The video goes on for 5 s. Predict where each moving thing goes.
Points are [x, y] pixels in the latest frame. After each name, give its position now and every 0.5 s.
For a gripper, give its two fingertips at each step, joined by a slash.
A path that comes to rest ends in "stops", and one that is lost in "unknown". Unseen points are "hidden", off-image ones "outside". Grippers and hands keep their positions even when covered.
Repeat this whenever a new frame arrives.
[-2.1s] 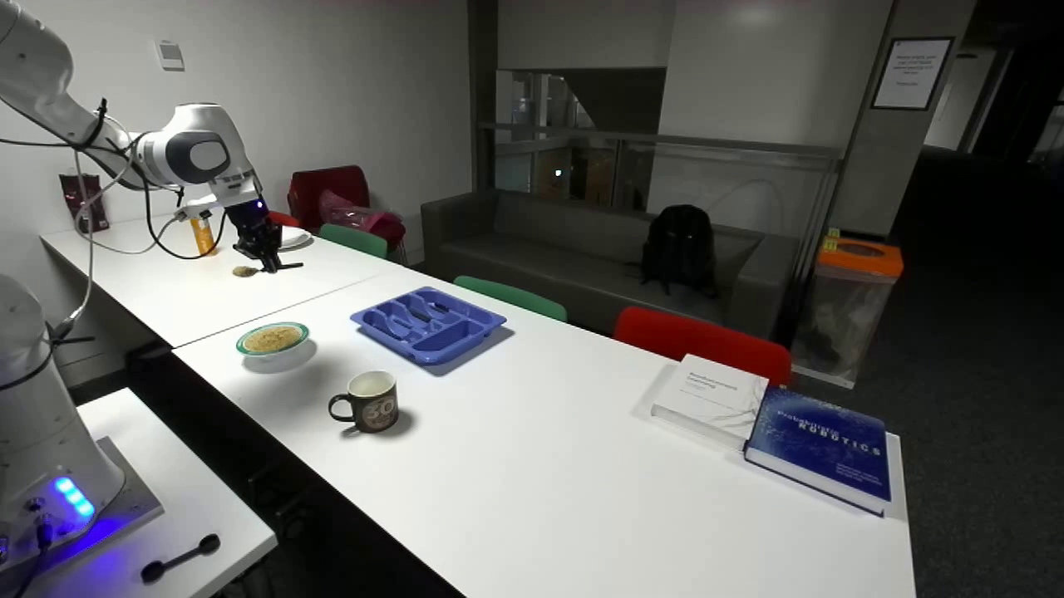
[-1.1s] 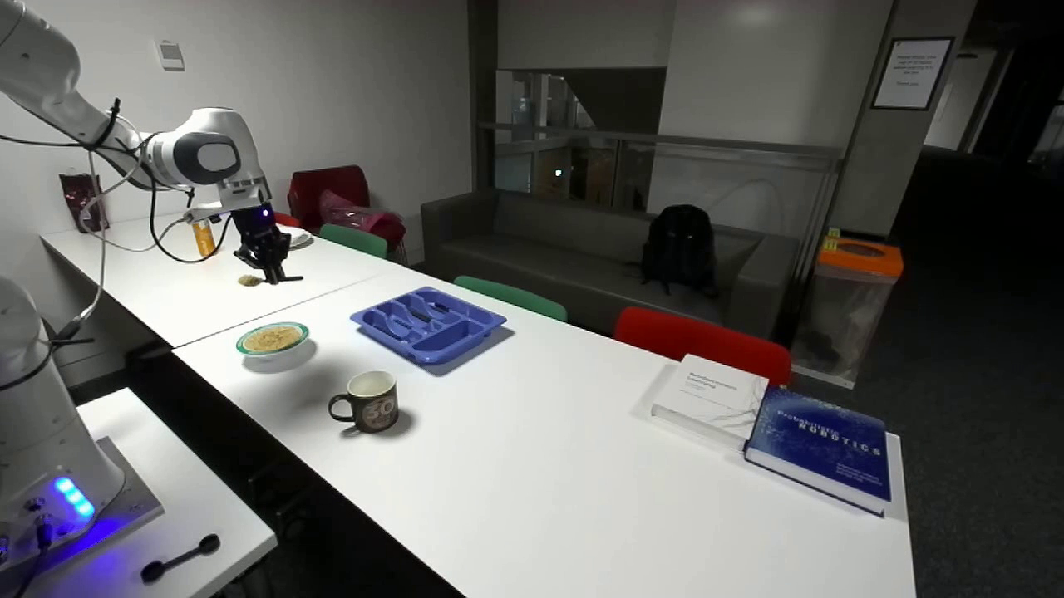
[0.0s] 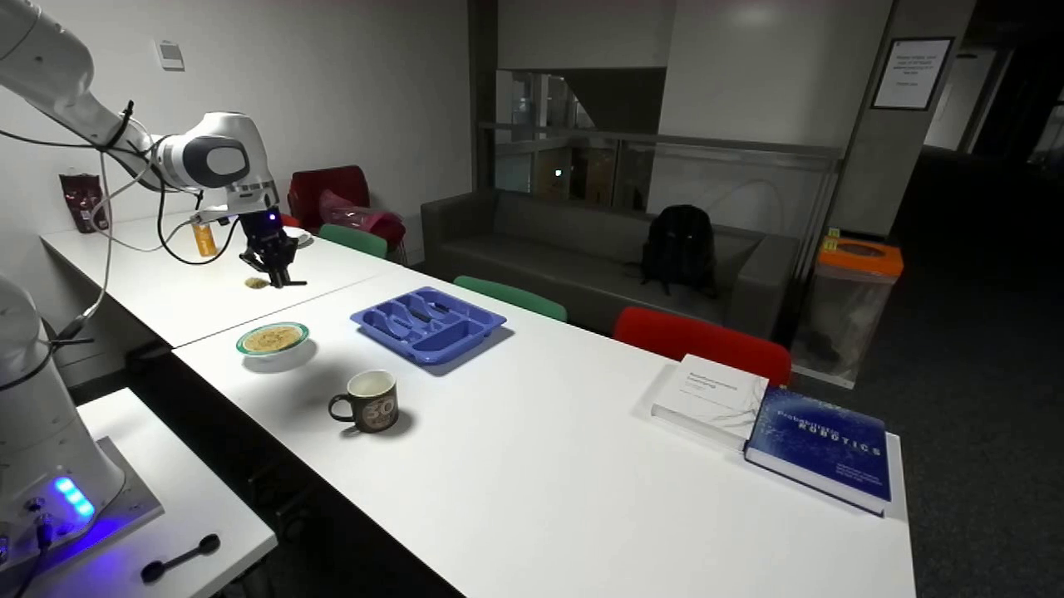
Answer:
metal spoon: [274, 282] [275, 282] [277, 282] [278, 283] [281, 287] [280, 299] [283, 299] [288, 299] [294, 297] stops
gripper: [283, 288]/[287, 286] [289, 287]/[293, 285] [288, 286]/[292, 284] [285, 289]/[290, 287] [288, 293]/[293, 291] [286, 304]/[291, 303] [290, 303]/[294, 301] [296, 302]/[300, 300] [303, 299]/[307, 297] [309, 298]/[312, 295] [312, 296]/[314, 293]

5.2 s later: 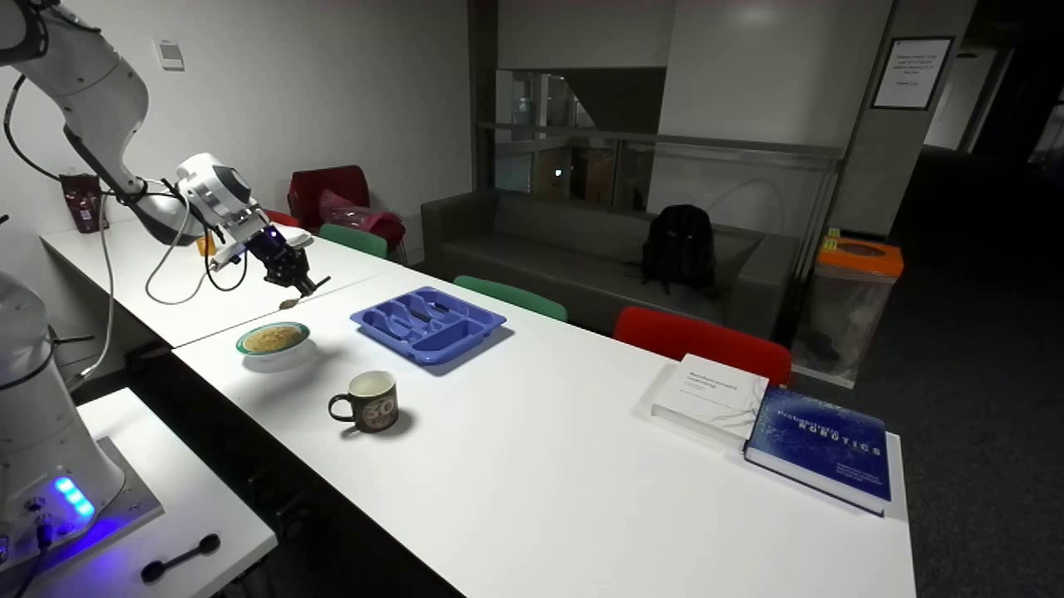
metal spoon: [303, 294] [297, 293] [293, 291] [292, 286] [291, 281] [290, 278] [286, 272] stops
gripper: [311, 294]/[314, 291] [305, 293]/[308, 290] [301, 289]/[304, 286] [301, 284]/[303, 281] [299, 280]/[301, 277] [297, 276]/[299, 273] [295, 269]/[296, 266] [287, 261]/[288, 257] [285, 256]/[286, 253] [277, 262]/[279, 259] [279, 271]/[282, 267]

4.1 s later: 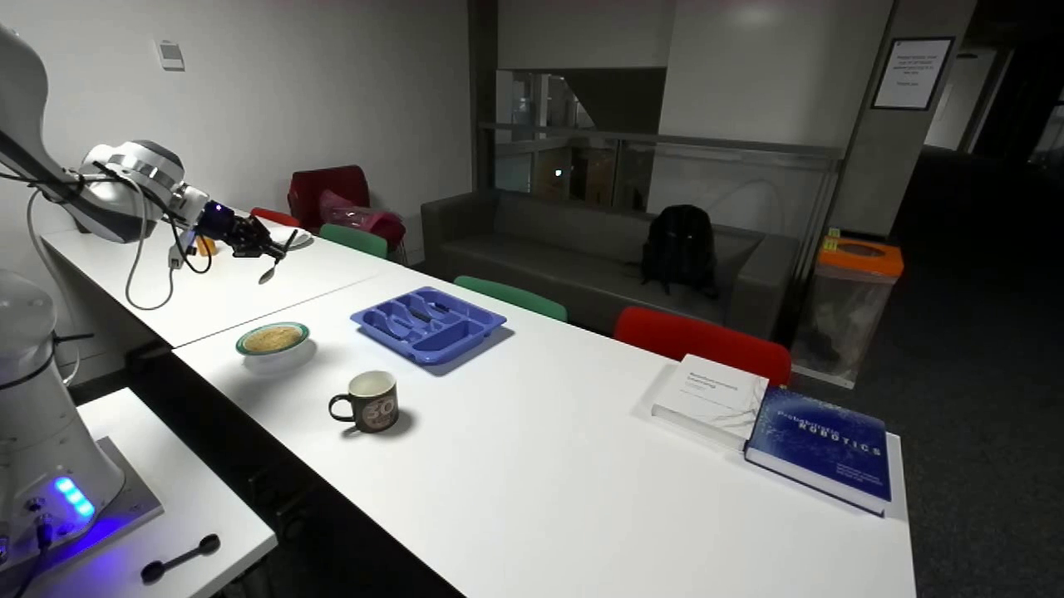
metal spoon: [276, 259] [279, 263] [283, 267] [299, 268] [321, 271] [344, 269] [366, 269] [375, 278] [383, 287] [389, 294] [399, 300]
gripper: [284, 256]/[285, 253] [277, 264]/[279, 261] [283, 272]/[286, 268] [305, 270]/[309, 266] [326, 275]/[329, 272] [351, 273]/[354, 270] [371, 274]/[374, 271] [385, 285]/[388, 282] [385, 290]/[388, 288] [391, 298]/[394, 296] [404, 304]/[407, 301]

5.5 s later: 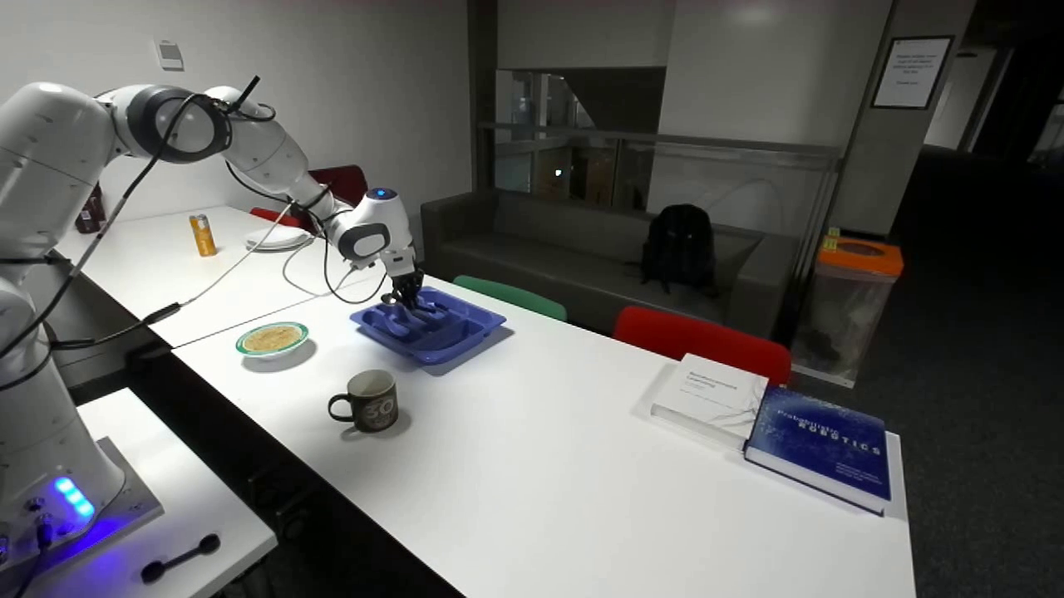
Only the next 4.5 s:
gripper: [413, 310]/[416, 307] [417, 312]/[419, 309] [416, 314]/[419, 311] [417, 315]/[420, 313] [416, 318]/[419, 316] [415, 326]/[418, 324] [412, 331]/[422, 324] [399, 312]/[421, 296] [379, 294]/[406, 279] [339, 301]/[369, 286]

